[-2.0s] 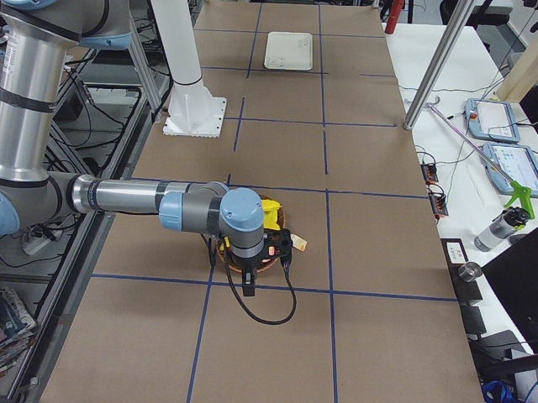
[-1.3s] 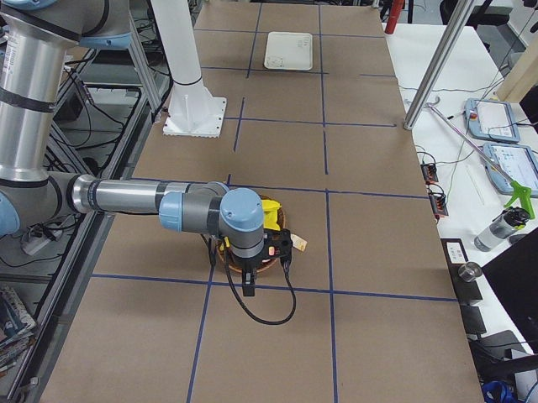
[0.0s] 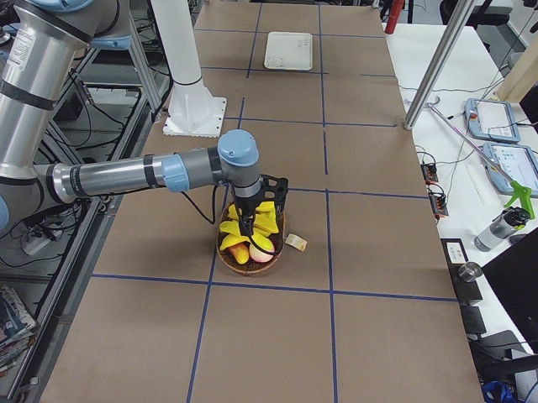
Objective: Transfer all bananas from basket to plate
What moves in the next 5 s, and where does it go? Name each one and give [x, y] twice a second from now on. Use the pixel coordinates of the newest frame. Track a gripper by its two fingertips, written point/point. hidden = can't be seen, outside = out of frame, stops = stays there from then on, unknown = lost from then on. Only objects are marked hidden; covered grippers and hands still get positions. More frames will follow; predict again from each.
long yellow banana: [248, 233] [248, 233] [248, 233] [248, 233] [248, 233] [248, 233] [248, 232] [247, 230] [250, 222] [257, 204] [264, 185]
yellow banana: [259, 206] [259, 206] [259, 206] [259, 205] [259, 203] [252, 182] stops
robot's left gripper: outside/[281, 0] outside/[281, 1] outside/[281, 1] outside/[281, 1] outside/[281, 1] outside/[281, 1] outside/[281, 1] outside/[281, 1] outside/[281, 1] outside outside
robot's right gripper: [256, 207]/[251, 233] [250, 208]/[244, 233] [248, 210]/[240, 233] [245, 219]/[238, 240] [240, 219]/[236, 239] [238, 222]/[234, 239] [236, 224]/[233, 238] [234, 225]/[231, 238] [235, 222]/[233, 231] [242, 202]/[241, 212] [257, 185]/[256, 195]

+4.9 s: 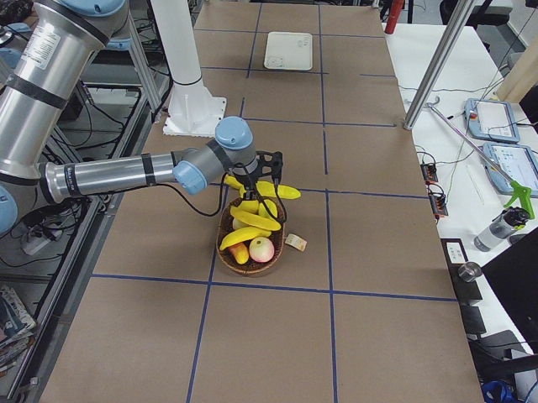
long yellow banana: [263, 189] [270, 163] [276, 137] [282, 114] [281, 102] [281, 90] [280, 85] [280, 85] [279, 84] [283, 82] [286, 80]
robot's left gripper: outside [304, 3]/[298, 9] [304, 25]/[301, 27] [297, 53]/[294, 52] [289, 70]/[287, 69] [287, 73]/[288, 72] [281, 81]/[282, 80] [279, 86]/[281, 85] stops
robot's right gripper: [255, 188]/[254, 198] [261, 165]/[260, 174] [268, 133]/[266, 142] [269, 107]/[267, 115] [265, 91]/[264, 100] [268, 84]/[267, 92] [268, 81]/[267, 89] [267, 81]/[267, 89] [267, 80]/[266, 88] [267, 80]/[266, 88] [269, 72]/[267, 93]

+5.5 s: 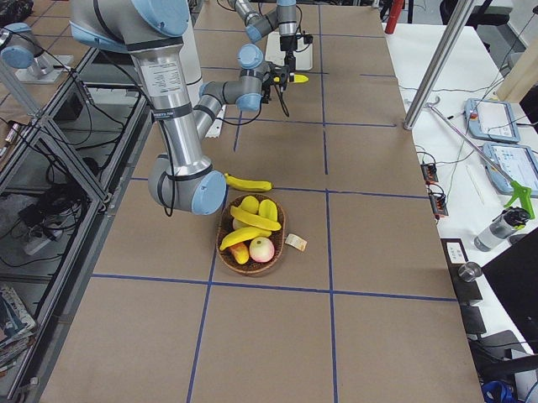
long yellow banana: [289, 78] [293, 62] [291, 44] [293, 36] stops
robot's left gripper: [290, 83]/[292, 83] [294, 67]/[296, 70] [293, 46]/[295, 50] [293, 38]/[295, 41] [296, 37]/[299, 39] [294, 36]/[296, 39] [291, 34]/[296, 39] [295, 27]/[300, 30] [298, 26]/[303, 29] stops
robot's right gripper: [273, 79]/[270, 100] [280, 98]/[274, 117] [279, 121]/[276, 139] [280, 152]/[282, 171] [279, 157]/[282, 177] [280, 156]/[282, 176] [281, 153]/[282, 173] [275, 145]/[273, 163] [259, 151]/[255, 166] [244, 163]/[241, 179] [235, 169]/[231, 186]

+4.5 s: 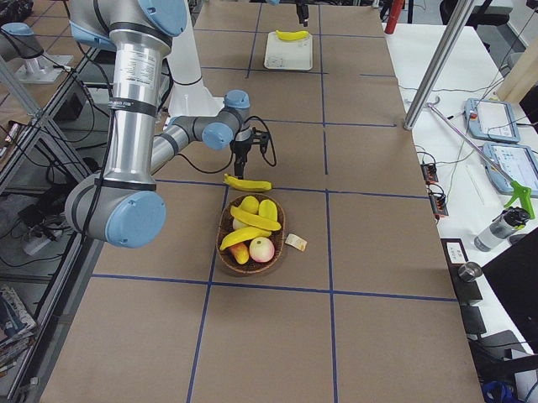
yellow banana: [248, 184] [248, 184] [248, 184] [248, 184] [249, 182] [257, 155] [264, 127] [271, 115] [275, 105] [275, 100] [275, 98]
robot's left gripper: [299, 26]/[304, 29] [300, 26]/[304, 29] [300, 26]/[304, 29] [300, 26]/[304, 29] [300, 26]/[304, 29] [303, 27]/[306, 29] [311, 41]/[313, 42] [305, 61]/[306, 60] [295, 87]/[294, 86] [289, 96]/[286, 95] [283, 101]/[279, 100]
robot's right gripper: [244, 163]/[240, 179] [235, 170]/[231, 186] [235, 174]/[232, 187] [235, 178]/[233, 187] [235, 176]/[233, 183] [240, 156]/[239, 163] [250, 120]/[249, 128] [257, 107]/[256, 115] [260, 97]/[259, 106] [259, 93]/[259, 101] [260, 91]/[259, 99]

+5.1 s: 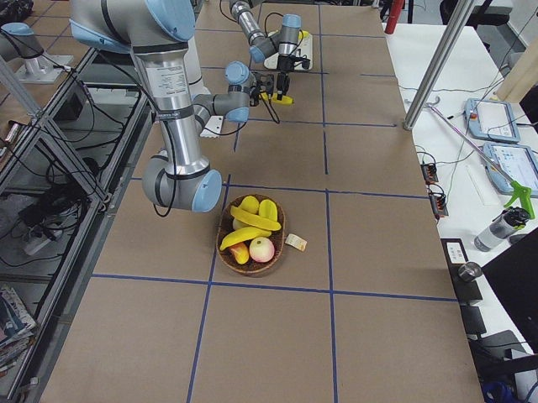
yellow banana: [275, 98] [275, 98] [275, 98] [281, 93] [286, 89] [293, 80] [292, 62] [291, 46] [291, 30] [291, 31] [292, 34]
robot's left gripper: [282, 101]/[279, 101] [281, 103]/[278, 103] [280, 104]/[278, 104] [281, 103]/[279, 103] [286, 98]/[285, 99] [297, 85]/[297, 85] [294, 66]/[294, 68] [288, 42]/[287, 46] [295, 30]/[294, 34] [299, 35]/[298, 38] [298, 39]/[297, 42]
robot's right gripper: [260, 91]/[259, 99] [260, 90]/[259, 99] [260, 90]/[259, 99] [261, 86]/[261, 102] [267, 86]/[266, 106] [274, 98]/[270, 116] [279, 107]/[274, 125] [277, 114]/[273, 130] [275, 121]/[273, 137] stops

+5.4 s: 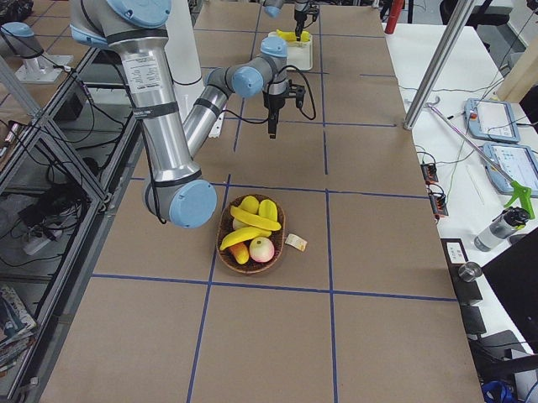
yellow banana: [255, 219] [255, 219] [255, 219] [255, 219] [255, 219] [255, 219] [256, 220] [256, 219] [254, 215] [252, 211] [250, 209]
robot's left gripper: [297, 40]/[296, 43] [300, 36]/[297, 42] [303, 28]/[300, 33] stops
robot's right gripper: [275, 122]/[273, 138] [274, 121]/[273, 137] [269, 126]/[267, 142] [255, 149]/[253, 166] [250, 180]/[248, 201] [245, 194]/[239, 217] [245, 203]/[238, 225] [245, 204]/[237, 225] [246, 204]/[238, 224] [246, 207]/[243, 218] [250, 195]/[247, 205]

